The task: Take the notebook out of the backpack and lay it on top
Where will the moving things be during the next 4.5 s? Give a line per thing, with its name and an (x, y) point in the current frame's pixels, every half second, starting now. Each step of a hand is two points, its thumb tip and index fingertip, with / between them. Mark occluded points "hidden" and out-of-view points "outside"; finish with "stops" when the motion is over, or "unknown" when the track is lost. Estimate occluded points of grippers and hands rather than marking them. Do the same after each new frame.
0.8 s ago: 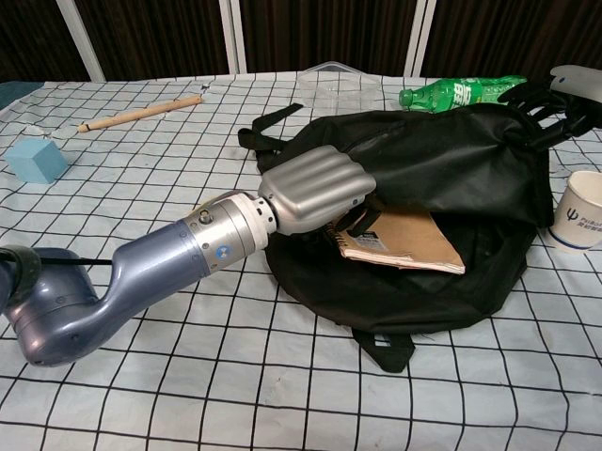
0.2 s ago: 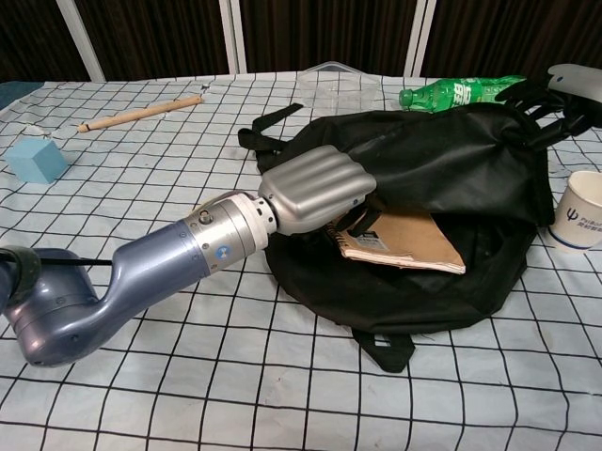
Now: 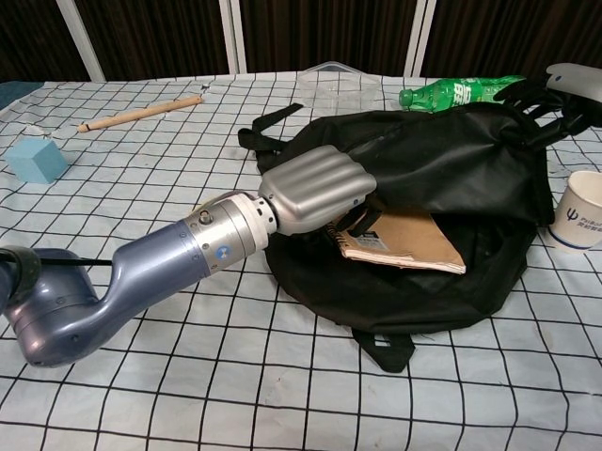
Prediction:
brown spiral notebook: (389, 225) (388, 222) (396, 184) (362, 56) (241, 17) (224, 8) (319, 47) (351, 144) (334, 216) (333, 215)
left robot hand: (352, 226)/(352, 234) (351, 222)/(351, 228) (352, 181)/(352, 166) (307, 24)/(315, 0) outside outside (340, 50)/(336, 19) (299, 132)/(336, 81) (258, 214)/(336, 143) outside
right robot hand: (519, 146)/(501, 113) (523, 144)/(505, 112) (517, 144)/(499, 110) (513, 150)/(493, 113) (511, 195)/(474, 144) (536, 269)/(473, 181) (553, 203)/(530, 149) outside outside outside

